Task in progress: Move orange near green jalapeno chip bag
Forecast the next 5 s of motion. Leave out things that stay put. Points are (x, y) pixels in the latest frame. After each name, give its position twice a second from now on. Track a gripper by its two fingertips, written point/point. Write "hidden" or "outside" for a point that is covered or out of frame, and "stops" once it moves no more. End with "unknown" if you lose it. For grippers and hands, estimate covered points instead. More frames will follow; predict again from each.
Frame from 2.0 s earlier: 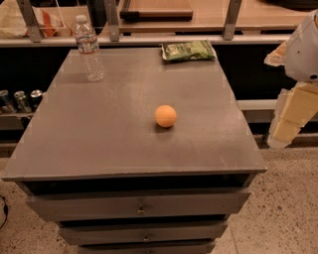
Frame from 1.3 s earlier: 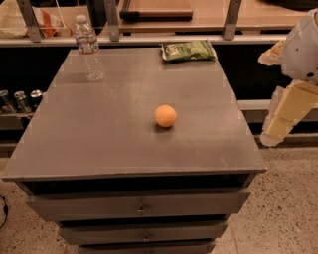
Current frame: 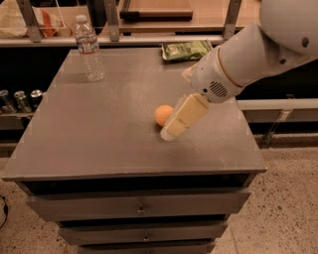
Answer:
orange: (165, 116) (165, 116) (165, 116) (165, 116) (165, 116) (165, 116) (164, 118) (172, 115) (177, 107) (177, 98) (179, 86)
robot gripper: (165, 137)/(183, 75) (152, 139)/(177, 83) (144, 138)/(173, 89) (142, 137)/(172, 91) (144, 136)/(173, 92) (146, 131)/(167, 99) (152, 126)/(162, 108) (160, 121)/(170, 104) (165, 112)/(175, 97) (165, 103)/(176, 89) (166, 90)/(178, 77)

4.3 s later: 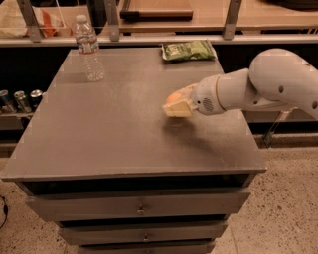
orange: (176, 103) (178, 90) (180, 77) (181, 66) (183, 62) (185, 60) (187, 60) (187, 60) (183, 61) (178, 62) (178, 62)
robot gripper: (164, 108)/(175, 93) (166, 94)/(177, 81) (167, 80)/(180, 69) (168, 68)/(182, 60) (170, 63)/(184, 55) (173, 61)/(187, 54) (175, 60)/(189, 54) (174, 60)/(191, 53) (169, 63)/(194, 53) (163, 65)/(197, 52) (163, 69)/(201, 54)

